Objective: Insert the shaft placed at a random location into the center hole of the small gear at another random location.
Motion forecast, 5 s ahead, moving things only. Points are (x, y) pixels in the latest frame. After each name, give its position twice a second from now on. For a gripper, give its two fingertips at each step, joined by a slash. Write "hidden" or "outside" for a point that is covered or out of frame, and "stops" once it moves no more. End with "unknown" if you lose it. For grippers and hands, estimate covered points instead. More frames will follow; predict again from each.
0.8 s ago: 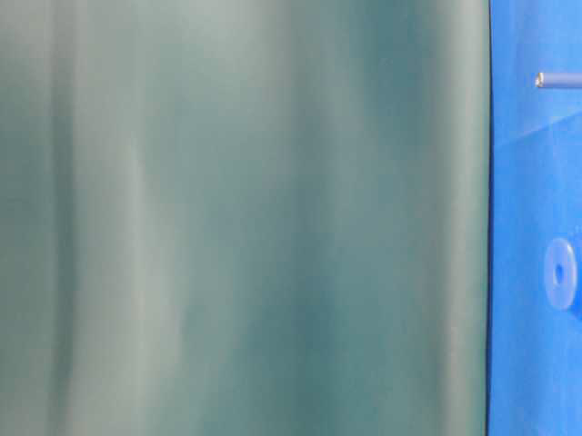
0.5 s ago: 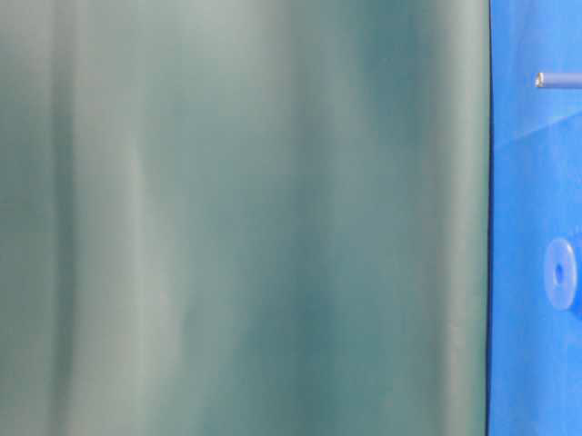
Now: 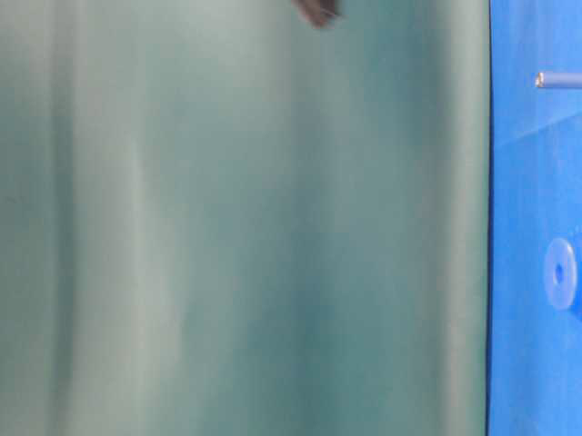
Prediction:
light blue cylindrical shaft: (572, 80) (572, 80) (572, 80) (521, 108) (470, 136) (476, 191) (498, 254) (520, 273) (487, 277) (458, 278) (514, 277)
black robot gripper: (335, 18)/(320, 25) (516, 85)/(482, 83) (563, 94)/(529, 94) (506, 122)/(485, 121) (449, 150)/(441, 148) (452, 207)/(447, 205) (472, 272)/(467, 268) (495, 295)/(489, 290) (462, 298)/(456, 293) (433, 297)/(428, 292) (491, 298)/(485, 293)

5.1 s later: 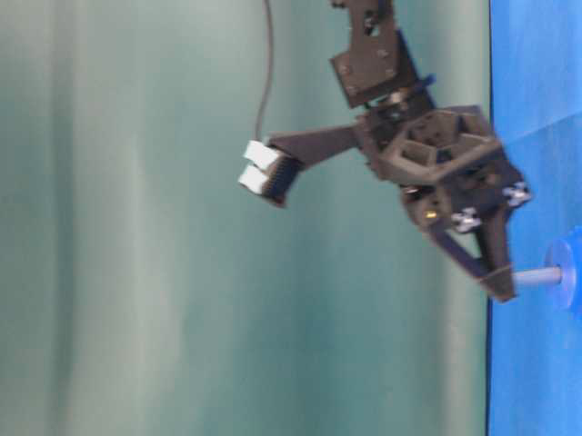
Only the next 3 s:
light blue cylindrical shaft: (530, 277) (553, 275) (578, 274) stops
black robot gripper: (508, 299)/(502, 293) (529, 293)/(523, 289) (555, 292)/(548, 287) (555, 292)/(548, 287) (557, 298)/(538, 281) (470, 294)/(457, 279) (442, 273)/(431, 261)

